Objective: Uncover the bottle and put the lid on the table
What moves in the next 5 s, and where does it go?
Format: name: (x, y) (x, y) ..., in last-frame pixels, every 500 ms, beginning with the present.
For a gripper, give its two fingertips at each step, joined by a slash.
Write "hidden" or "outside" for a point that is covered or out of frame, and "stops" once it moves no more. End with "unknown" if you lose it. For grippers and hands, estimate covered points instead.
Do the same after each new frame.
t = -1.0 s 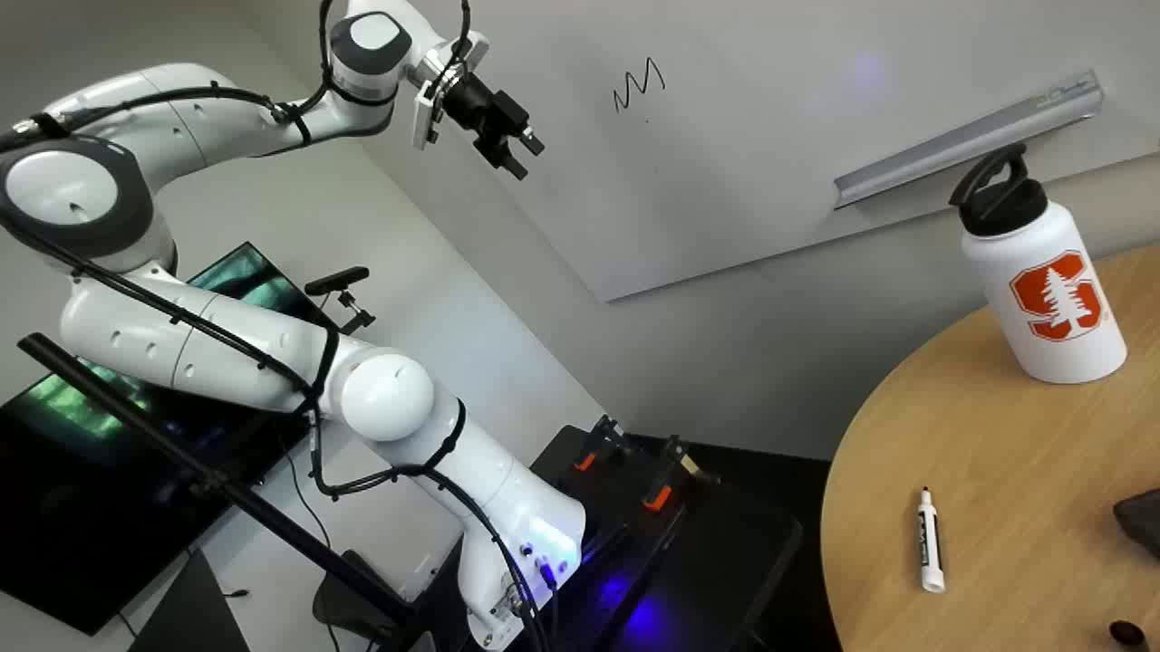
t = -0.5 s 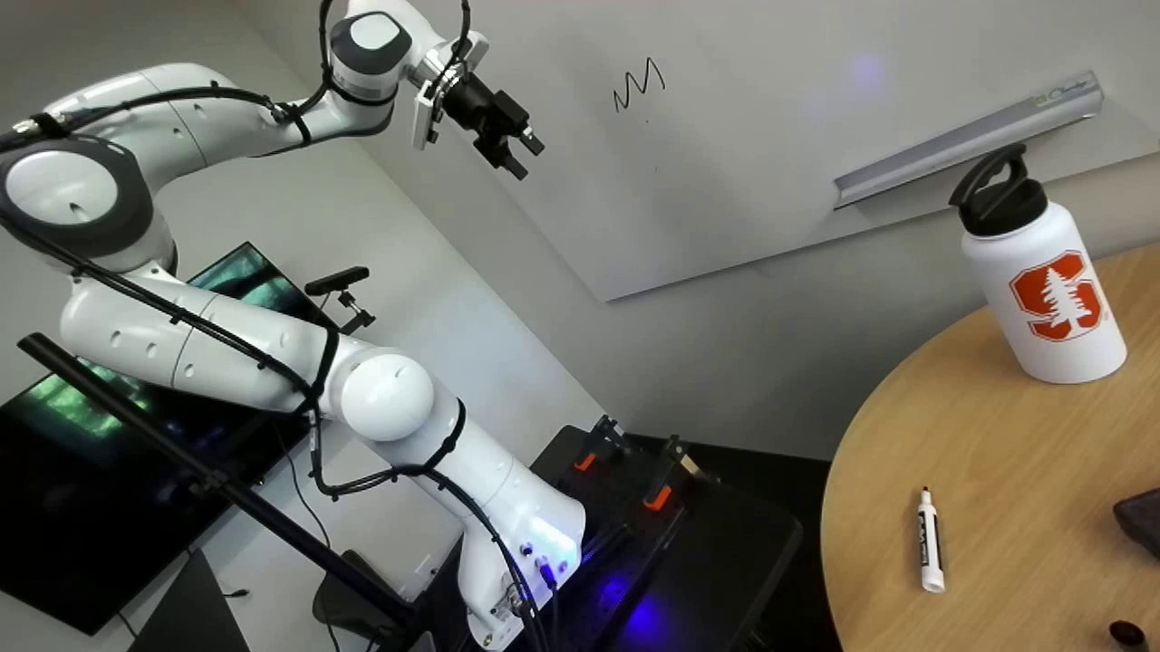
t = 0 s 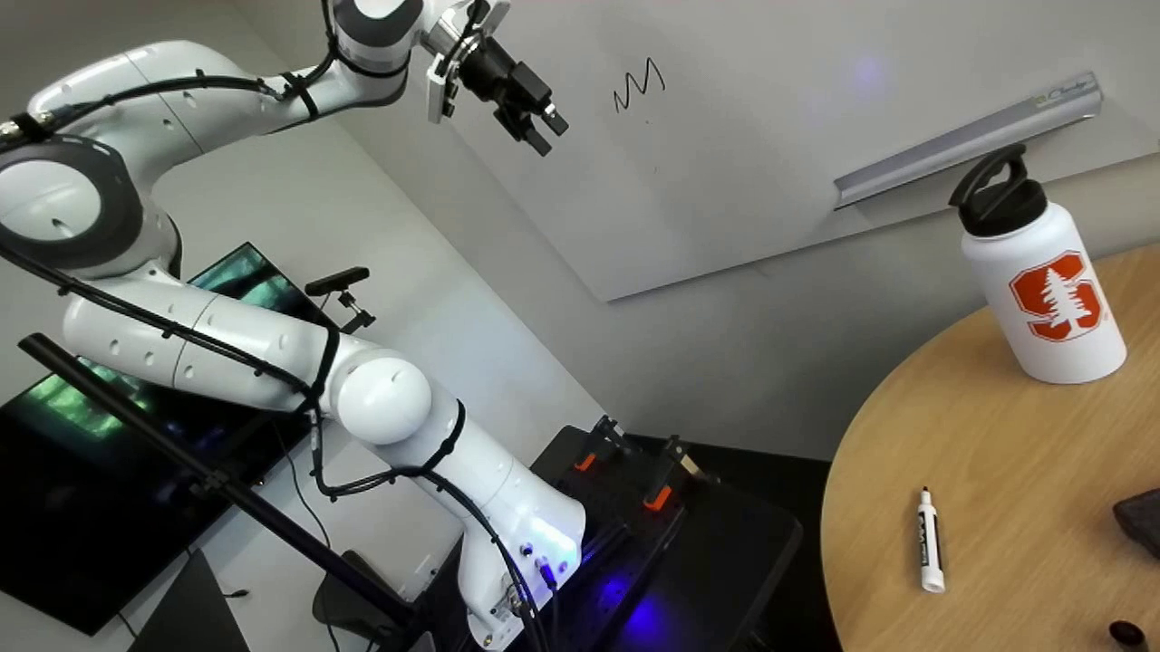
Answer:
gripper: (566, 131)/(549, 151) (650, 111)/(632, 126) (723, 136)/(700, 143) (734, 130)/(710, 139) (849, 123)/(802, 142) (959, 133)/(880, 162) (976, 133)/(894, 162) (987, 161)/(902, 181) (1011, 154)/(924, 173) (1002, 163)/(961, 171) (997, 164)/(977, 168)

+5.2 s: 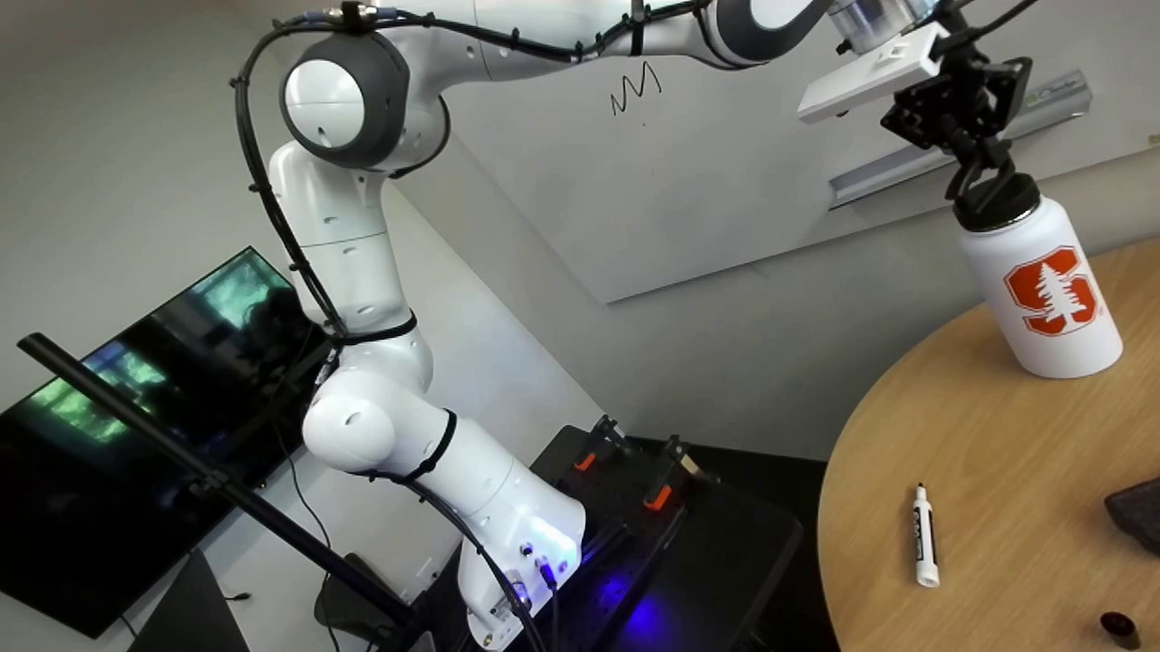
black bottle lid with loop handle: (995, 188) (1001, 177) (1028, 150) (1021, 206) (1000, 268) (965, 300) (915, 330) (882, 363) (875, 391) (882, 399) (889, 406)
gripper: (1000, 162)/(980, 166) (1007, 147)/(986, 152) (1024, 105)/(1001, 112) (1043, 166)/(1017, 170) (999, 248)/(974, 253) (995, 257)/(971, 263) (933, 296)/(915, 303) (861, 337)/(847, 342) (863, 371)/(848, 376) (868, 393)/(854, 397) (884, 393)/(869, 397)

